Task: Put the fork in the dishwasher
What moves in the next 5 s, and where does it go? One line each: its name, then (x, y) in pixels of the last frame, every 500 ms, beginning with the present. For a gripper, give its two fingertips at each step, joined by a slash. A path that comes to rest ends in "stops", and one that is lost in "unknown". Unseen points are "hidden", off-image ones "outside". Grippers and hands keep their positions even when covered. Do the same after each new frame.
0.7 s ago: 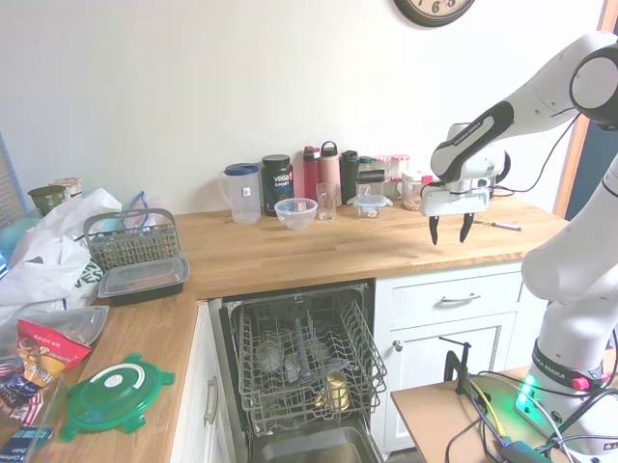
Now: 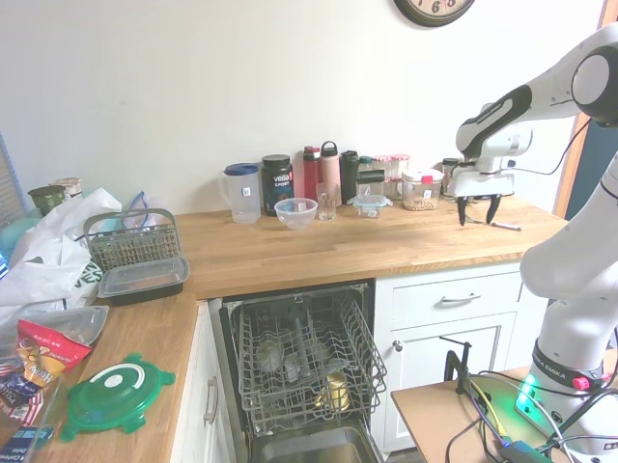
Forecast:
silver fork: (493, 224) (493, 224) (493, 224) (493, 224) (493, 224) (494, 224) (497, 224) (488, 218) (454, 215) (397, 245) (359, 278)
robot gripper: (463, 226)/(488, 224) (485, 216)/(507, 213) (499, 217)/(516, 211) (500, 225)/(513, 217) (498, 228)/(508, 222) (498, 228)/(505, 224) (501, 228)/(504, 225) (491, 222)/(494, 219) (455, 218)/(458, 215) (398, 249)/(401, 246) (361, 283)/(365, 278)

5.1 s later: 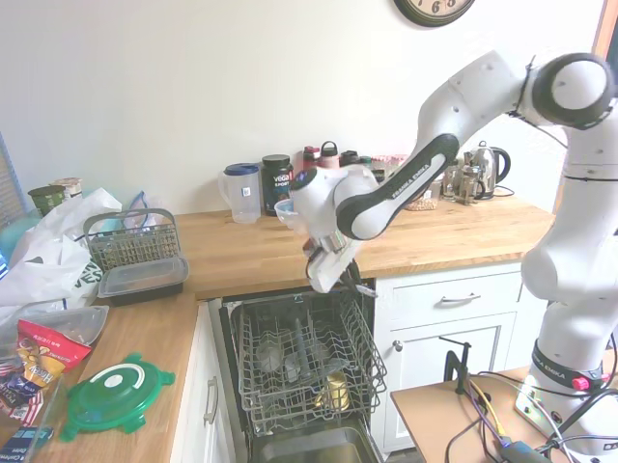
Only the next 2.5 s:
silver fork: (352, 285) (335, 337) (329, 369) stops
robot gripper: (354, 289)/(358, 285) (335, 341)/(338, 337) (313, 369)/(321, 355) (291, 366)/(303, 342) (269, 337)/(282, 313) (257, 313)/(271, 291)

